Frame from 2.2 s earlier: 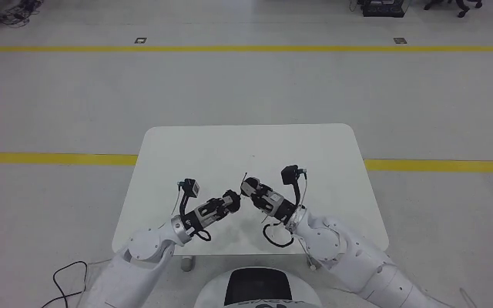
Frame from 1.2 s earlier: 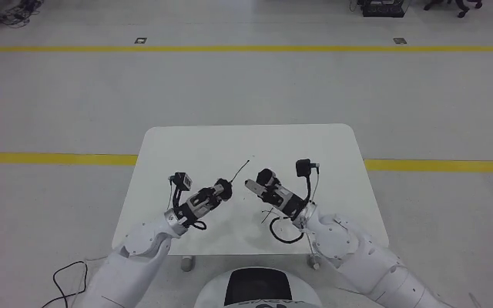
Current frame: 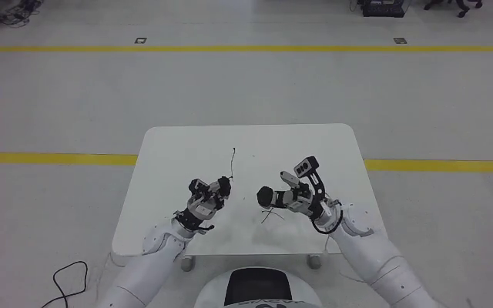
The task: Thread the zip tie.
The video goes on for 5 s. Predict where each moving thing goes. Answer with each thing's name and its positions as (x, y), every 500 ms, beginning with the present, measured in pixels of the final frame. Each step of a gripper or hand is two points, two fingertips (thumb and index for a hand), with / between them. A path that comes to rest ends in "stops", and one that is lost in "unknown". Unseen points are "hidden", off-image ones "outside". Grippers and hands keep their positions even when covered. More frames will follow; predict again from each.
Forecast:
black zip tie: (232, 164) (234, 167) (237, 170) (239, 173) (240, 175) (241, 176) (238, 177) (237, 179) (239, 179) stops
black zip tie: (229, 179) (231, 181) (234, 184) (237, 186) stops
robot's left gripper: (228, 179)/(228, 179) (233, 181)/(233, 181) (232, 184)/(231, 184) (237, 188)/(236, 188) (239, 191)/(239, 191) (239, 190)/(238, 190) (239, 191)/(239, 191) (240, 192)/(239, 192) (240, 193)/(240, 193) (238, 190)/(237, 190) (237, 190)/(237, 190)
robot's right gripper: (285, 172)/(258, 195) (287, 170)/(255, 198) (276, 175)/(251, 197) (263, 179)/(244, 198) (258, 181)/(246, 193) (254, 184)/(243, 195) (251, 185)/(245, 191) (248, 188)/(246, 190) (246, 189)/(246, 190) stops

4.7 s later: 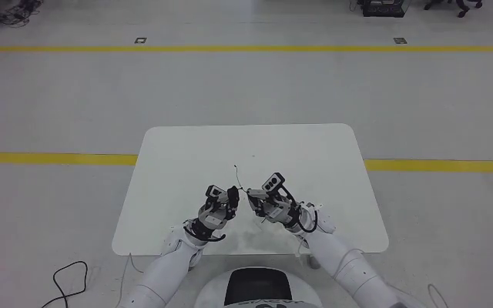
black zip tie: (239, 182) (240, 184) (242, 187) (243, 189) (245, 191) (247, 192) (248, 193) (250, 193) (251, 194) stops
robot's right gripper: (247, 191)/(247, 191) (248, 193)/(248, 193) (250, 194)/(250, 195) (252, 195)/(252, 195) (255, 196)/(254, 196) (256, 196)/(256, 196) (258, 196)/(258, 196) stops

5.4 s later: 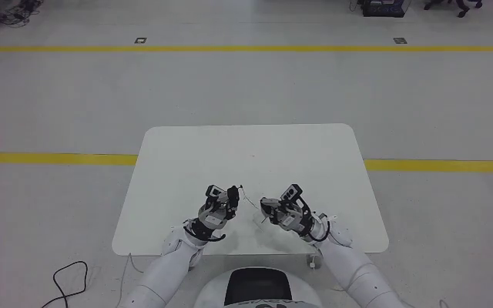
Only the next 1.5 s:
black zip tie: (248, 199) (246, 199) (240, 192) (238, 195)
robot's right gripper: (261, 199)/(260, 200) (300, 176)/(271, 200) (306, 171)/(277, 191) (315, 168)/(284, 186)

